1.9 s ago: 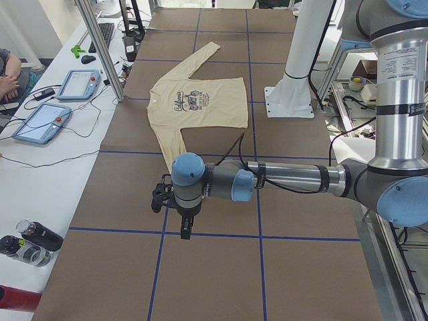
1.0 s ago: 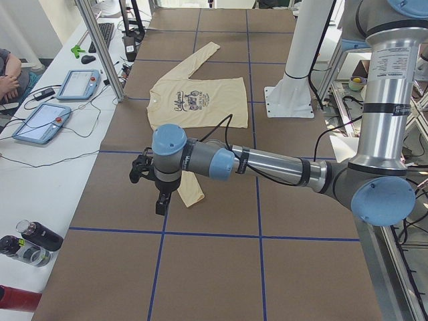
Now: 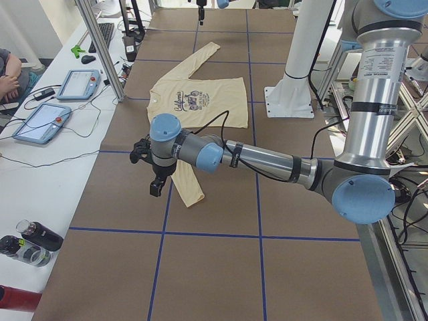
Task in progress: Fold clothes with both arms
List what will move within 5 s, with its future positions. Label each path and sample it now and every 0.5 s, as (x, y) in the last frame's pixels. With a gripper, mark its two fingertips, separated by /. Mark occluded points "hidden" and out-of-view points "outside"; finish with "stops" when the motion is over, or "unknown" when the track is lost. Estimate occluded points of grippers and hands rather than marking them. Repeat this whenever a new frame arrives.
robot's left gripper: (159, 194)/(170, 175) (158, 186)/(169, 167) (154, 185)/(164, 165) (157, 185)/(166, 166) stops
robot's right gripper: (202, 25)/(200, 21) (203, 30)/(201, 26) (203, 32)/(202, 28) (209, 37)/(208, 33) (212, 44)/(211, 39) (213, 45)/(212, 40) (213, 46)/(212, 41) stops

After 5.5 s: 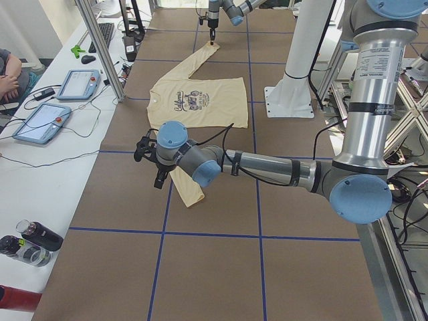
robot's left gripper: (160, 184)/(168, 164) (160, 184)/(168, 164) (161, 185)/(169, 165) (161, 185)/(169, 165) (162, 188)/(169, 167) (162, 190)/(169, 170) (162, 192)/(169, 172) (161, 192)/(169, 172) (162, 194)/(169, 173) (160, 196)/(168, 176) (159, 196)/(166, 176)
robot's right gripper: (212, 45)/(212, 45) (206, 46)/(206, 46) (195, 55)/(196, 55) (185, 62)/(185, 62) (179, 74)/(179, 74) (172, 83)/(172, 83) (167, 81)/(167, 81) (167, 81)/(167, 81) (175, 93)/(175, 93) (175, 99)/(175, 99) (173, 100)/(174, 99)

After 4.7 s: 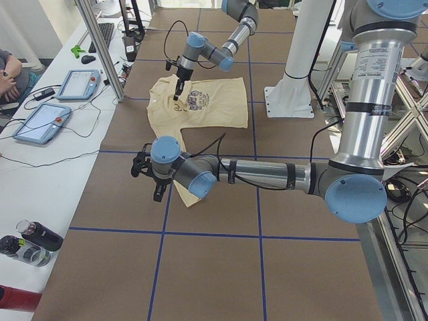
robot's left gripper: (160, 196)/(167, 176) (159, 196)/(166, 176) (157, 193)/(164, 173) (163, 191)/(167, 171) (179, 199)/(179, 180) (193, 209)/(191, 191) (194, 206)/(192, 190) (195, 205)/(194, 190) (195, 201)/(195, 193) (195, 192)/(195, 192) (199, 172)/(199, 172)
robot's right gripper: (175, 100)/(175, 100) (172, 100)/(174, 97) (171, 95)/(174, 90) (177, 82)/(181, 77) (189, 67)/(192, 61) (194, 59)/(195, 54) stops

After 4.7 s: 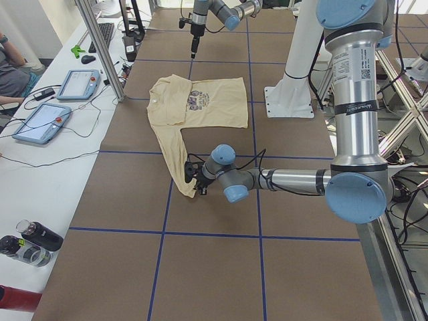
cream long-sleeved shirt: (191, 115) (191, 113) (192, 110) (193, 107) (194, 104) stops
robot's left gripper: (196, 188)/(196, 187) (195, 158)/(195, 158) (179, 119)/(178, 119) (177, 86)/(177, 85) (198, 65)/(198, 64) (201, 62)/(200, 62) (191, 61)/(191, 60) (183, 63)/(183, 63) (195, 69)/(195, 69) (197, 74)/(197, 73) (204, 77)/(196, 65)
robot's right gripper: (193, 58)/(195, 53) (194, 56)/(196, 51) (198, 50)/(201, 44) stops

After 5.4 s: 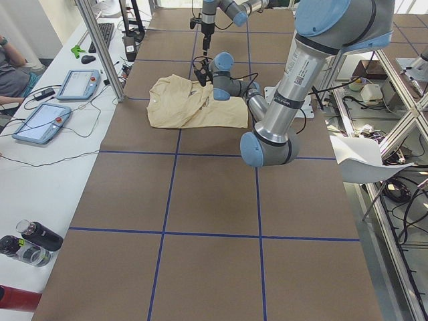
robot's left gripper: (210, 82)/(202, 68) (217, 94)/(211, 78) (222, 100)/(217, 84) (223, 99)/(218, 83) (223, 99)/(218, 83) (223, 97)/(218, 81) (223, 97)/(218, 81) (223, 97)/(218, 81) (226, 103)/(221, 88) (241, 116)/(235, 103) (247, 123)/(242, 110)
robot's right gripper: (205, 55)/(207, 49) (217, 61)/(219, 55) (231, 71)/(232, 65) (238, 78)/(239, 71) (241, 80)/(241, 74) (241, 81)/(241, 74) (241, 82)/(241, 76) (241, 81)/(241, 79) stops

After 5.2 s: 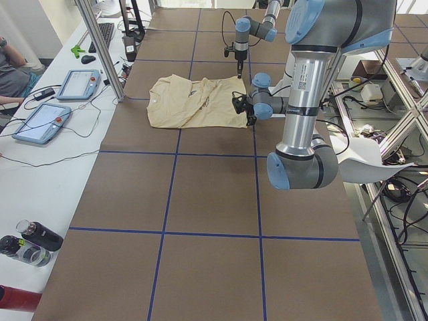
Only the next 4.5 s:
cream long-sleeved shirt: (195, 103) (195, 103) (195, 103) (195, 103) (196, 102) (198, 101) (199, 100) (205, 98) stops
robot's left gripper: (247, 125)/(242, 113) (246, 127)/(241, 115) (246, 129)/(241, 117) (246, 128)/(243, 121) (245, 124)/(244, 122) (244, 118)/(244, 118) (247, 112)/(247, 112) (259, 109)/(259, 109) (257, 99)/(257, 99) (228, 92)/(228, 91)
robot's right gripper: (240, 78)/(240, 78) (239, 78)/(239, 78) (239, 78)/(239, 78) (239, 77)/(239, 77) (239, 77)/(239, 77) (239, 77)/(239, 76) (244, 70)/(244, 70) (253, 69)/(253, 69) (242, 64)/(242, 64) (211, 55)/(211, 55)

